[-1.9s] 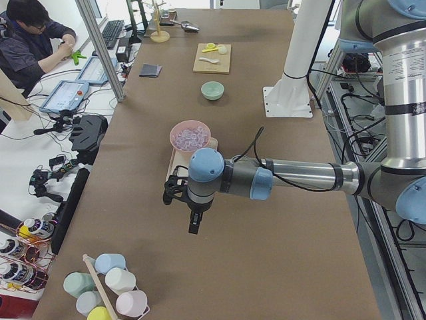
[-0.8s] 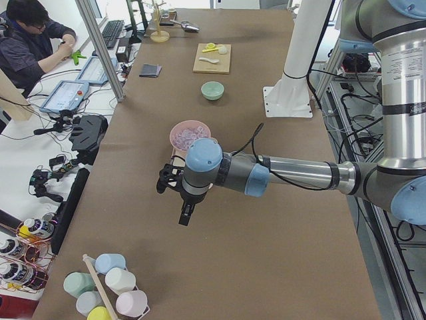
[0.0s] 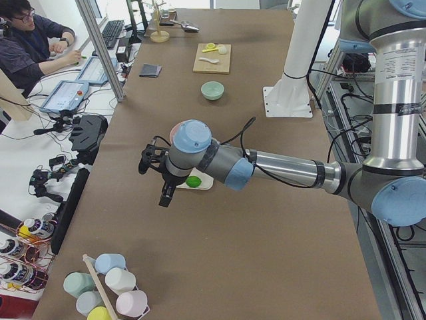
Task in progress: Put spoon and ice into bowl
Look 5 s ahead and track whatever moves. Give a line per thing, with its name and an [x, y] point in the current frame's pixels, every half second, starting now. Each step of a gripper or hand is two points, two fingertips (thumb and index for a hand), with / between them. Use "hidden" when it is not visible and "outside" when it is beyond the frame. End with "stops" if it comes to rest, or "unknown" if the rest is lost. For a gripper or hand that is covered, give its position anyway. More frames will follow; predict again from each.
clear ice cube: hidden hidden [186, 145] [186, 145] [186, 145] [186, 145] [186, 145] [186, 145] [186, 142] [186, 139] [186, 136]
human hand on the right: [52, 46]/[51, 51] [48, 35]/[47, 36] [44, 23]/[43, 22] [42, 16]/[40, 12] [41, 11]/[39, 8] [38, 10]/[36, 6] [35, 12]/[32, 7] [31, 14]/[29, 8] stops
robot's left gripper: [163, 202]/[170, 179] [151, 190]/[161, 168] [151, 165]/[163, 146] [165, 137]/[174, 120] [177, 134]/[184, 120] [183, 138]/[189, 128] [183, 144]/[188, 135] [183, 146]/[187, 138] [183, 146]/[187, 139] [184, 145]/[186, 141] [184, 138]/[186, 134]
robot's right gripper: outside outside outside [206, 4]/outside [206, 7]/[206, 2] stops

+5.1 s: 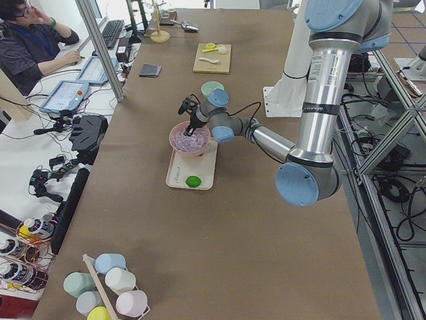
clear ice cube: [186, 135] [196, 120] [205, 105] [214, 90] [213, 94] hidden hidden hidden [212, 94] stops
robot's left gripper: [185, 135]/[187, 131] [189, 112]/[190, 108] [203, 95]/[204, 91] [214, 90]/[215, 86] [214, 89]/[215, 85] [212, 87]/[215, 73] [197, 91]/[201, 78] [165, 134]/[176, 121] [151, 179]/[167, 164] [151, 182]/[167, 166] [151, 182]/[167, 167]
robot's right gripper: [207, 8]/[207, 3] [207, 8]/[207, 3] [207, 8]/[207, 3] [207, 8]/[206, 3] [207, 8]/[206, 3] [207, 9]/[207, 5] [206, 21]/[207, 16] [208, 41]/[209, 34] [207, 56]/[209, 49] [206, 61]/[209, 55] [207, 61]/[209, 58]

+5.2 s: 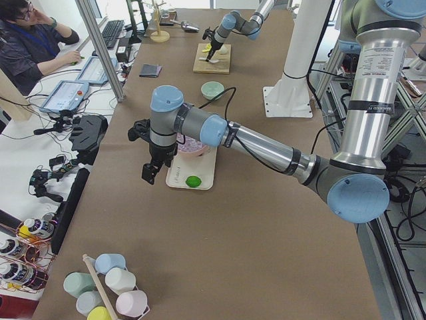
white spoon: [210, 61] [209, 63] [209, 66] [209, 70] [209, 78] [210, 85] stops
robot's left gripper: [151, 183]/[167, 167] [151, 183]/[167, 167] [151, 183]/[167, 167] [151, 183]/[167, 167] [152, 183]/[168, 167] [153, 184]/[168, 168] [155, 189]/[170, 172] [171, 219]/[182, 199] [184, 235]/[191, 211] [191, 234]/[197, 209] [195, 231]/[201, 207]
robot's right gripper: [207, 61]/[208, 59] [207, 61]/[208, 60] [204, 64]/[204, 63] [205, 72]/[207, 70] [206, 81]/[208, 80] [204, 83]/[208, 80] [199, 76]/[206, 69] [193, 61]/[198, 52] [195, 31]/[195, 23] [206, 9]/[204, 2] [219, 6]/[218, 0]

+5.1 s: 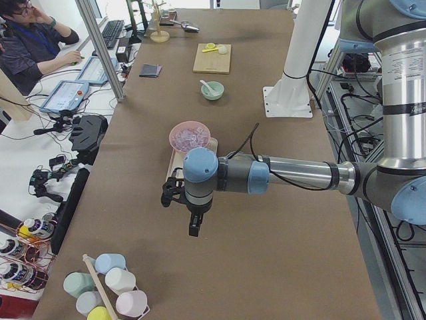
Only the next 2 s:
human hand on the left: [79, 53]/[85, 58] [55, 48]/[60, 49] [31, 44]/[35, 41] [16, 48]/[18, 46] [2, 51]/[3, 50]
human hand on the right: [31, 14]/[29, 7] [37, 8]/[35, 4] [43, 2]/[40, 0] outside outside

